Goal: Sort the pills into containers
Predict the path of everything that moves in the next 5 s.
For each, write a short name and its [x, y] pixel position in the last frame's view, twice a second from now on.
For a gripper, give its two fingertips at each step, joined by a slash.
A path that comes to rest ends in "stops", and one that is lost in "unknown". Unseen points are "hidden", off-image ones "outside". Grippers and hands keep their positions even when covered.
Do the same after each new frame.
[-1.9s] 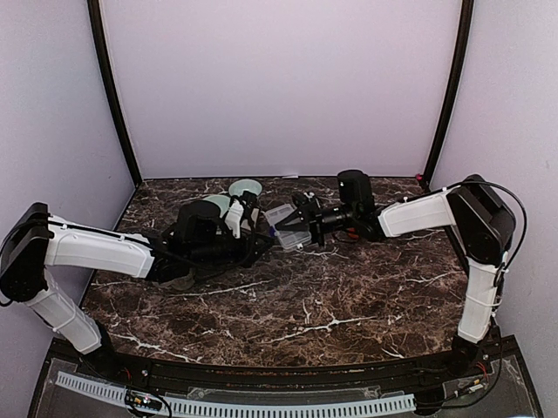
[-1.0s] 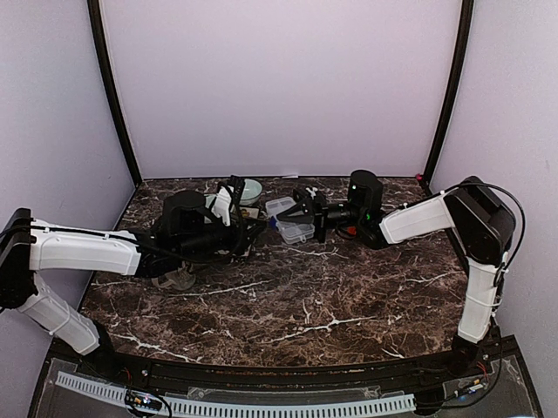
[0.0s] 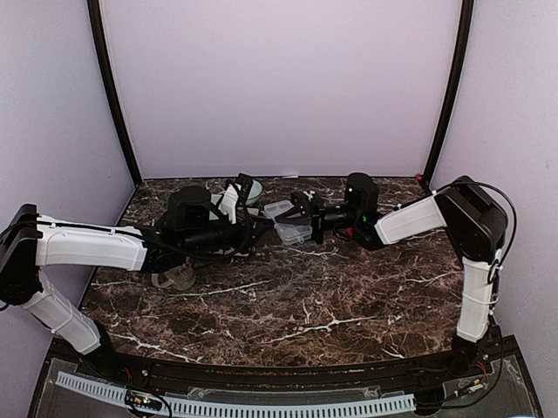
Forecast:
clear plastic pill organizer: [289, 222] [289, 220] [289, 219] [289, 218] [287, 216] [287, 217] [286, 219] [288, 226] [290, 233] [293, 246] [296, 266]
robot's left gripper: [271, 222]/[273, 223] [270, 219]/[272, 220] [269, 219]/[270, 220] [268, 222]/[270, 223] [270, 226]/[271, 227] [267, 225]/[268, 225] [268, 222]/[269, 223] [271, 223]/[273, 224] [268, 225]/[269, 226] [263, 228]/[264, 228] [261, 241]/[262, 241]
robot's right gripper: [276, 222]/[276, 228] [276, 219]/[276, 225] [276, 218]/[276, 224] [276, 217]/[276, 223] [274, 215]/[274, 221] [274, 215]/[274, 221] [274, 218]/[274, 224] [274, 218]/[274, 224] [276, 219]/[276, 225] [285, 256]/[287, 259] [287, 275]/[290, 278]

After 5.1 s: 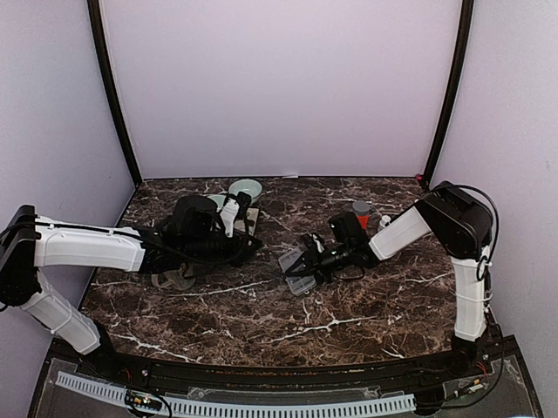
clear plastic pill organizer: [297, 271] [300, 273] [307, 271] stops
robot's left gripper: [260, 243]/[261, 243] [259, 243]/[260, 243] [262, 248]/[263, 249] [268, 250]/[269, 251] [273, 263]/[273, 264] [284, 265]/[284, 265] [290, 270]/[290, 270] stops
robot's right gripper: [287, 275]/[290, 279] [286, 270]/[295, 278] [295, 266]/[309, 271] [308, 266]/[326, 268] [334, 270]/[339, 270] [335, 275]/[335, 275] [328, 282]/[328, 282] [325, 285]/[325, 285] stops

